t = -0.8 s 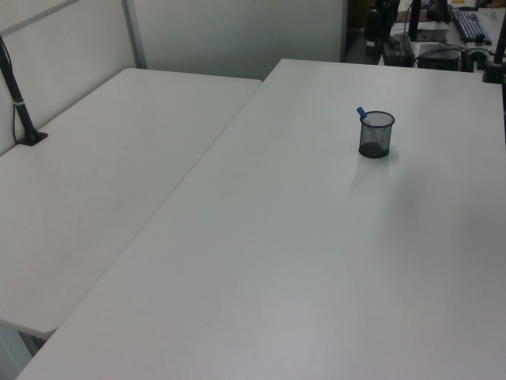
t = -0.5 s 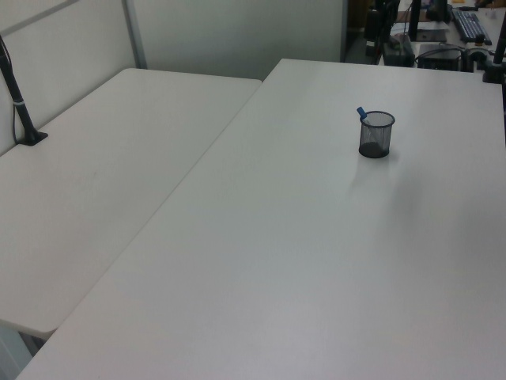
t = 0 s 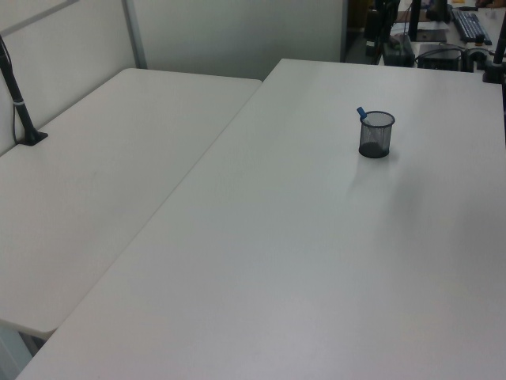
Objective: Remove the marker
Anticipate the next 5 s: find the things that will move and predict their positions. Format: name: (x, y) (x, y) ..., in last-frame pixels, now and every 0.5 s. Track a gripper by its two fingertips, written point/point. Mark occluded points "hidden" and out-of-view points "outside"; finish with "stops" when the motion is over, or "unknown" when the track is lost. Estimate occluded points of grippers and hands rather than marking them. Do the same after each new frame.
blue and white marker: (371, 129) (371, 129) (371, 129) (371, 129) (371, 129) (372, 120) (382, 91) (389, 104) (371, 163) (353, 183) (346, 189)
gripper: (383, 43)/(370, 56) (392, 37)/(388, 51) (387, 62)/(384, 79) (376, 90)/(371, 106) (364, 108)/(358, 120) (359, 113)/(357, 116) (370, 59)/(368, 62) (371, 86)/(369, 89) (351, 149)/(349, 152) (332, 172)/(330, 175) (322, 179)/(318, 186)

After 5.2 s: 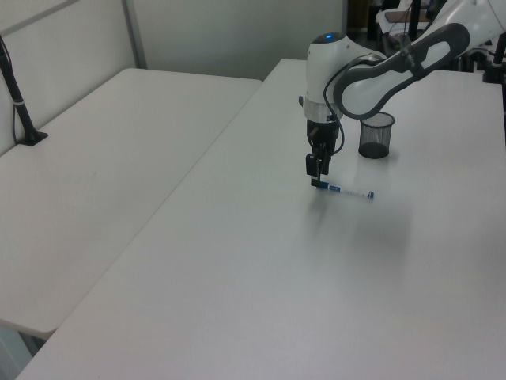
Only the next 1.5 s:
gripper: (323, 175)/(316, 186) (327, 137)/(315, 154) (361, 66)/(346, 82) (387, 40)/(370, 53)

